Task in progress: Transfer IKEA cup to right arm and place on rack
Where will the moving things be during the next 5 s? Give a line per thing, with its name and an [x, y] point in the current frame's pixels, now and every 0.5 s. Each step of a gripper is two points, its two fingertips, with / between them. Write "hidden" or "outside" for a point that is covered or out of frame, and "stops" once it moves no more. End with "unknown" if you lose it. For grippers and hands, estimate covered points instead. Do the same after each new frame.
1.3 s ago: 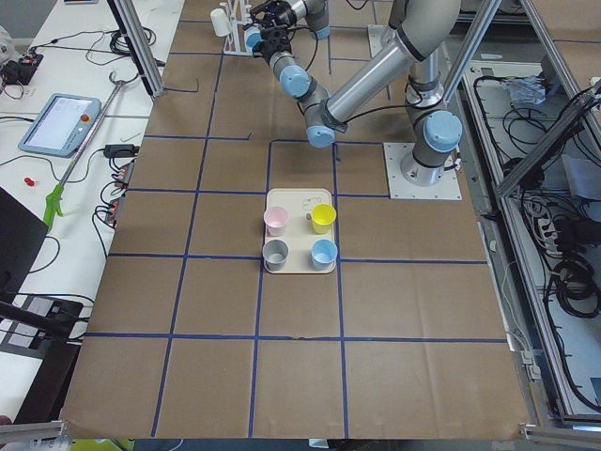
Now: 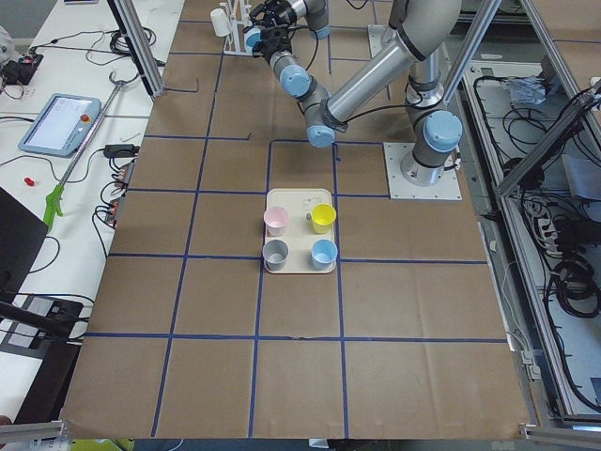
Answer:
light blue cup: [254, 38] [254, 37] [255, 37] [255, 36] [248, 25] [242, 16] hidden hidden hidden hidden hidden
robot's left gripper: [263, 38]/[265, 38] [258, 39]/[270, 36] [257, 38]/[273, 33] [253, 46]/[272, 39] [244, 54]/[268, 42] [214, 69]/[233, 51] [202, 87]/[214, 64] [218, 91]/[223, 69] [247, 81]/[249, 61] [257, 75]/[259, 56] [260, 76]/[263, 58]
robot's right gripper: [244, 35]/[253, 51] [244, 34]/[253, 51] [245, 34]/[253, 51] [244, 33]/[253, 50] [239, 25]/[247, 42] outside/[236, 17] outside outside outside outside outside

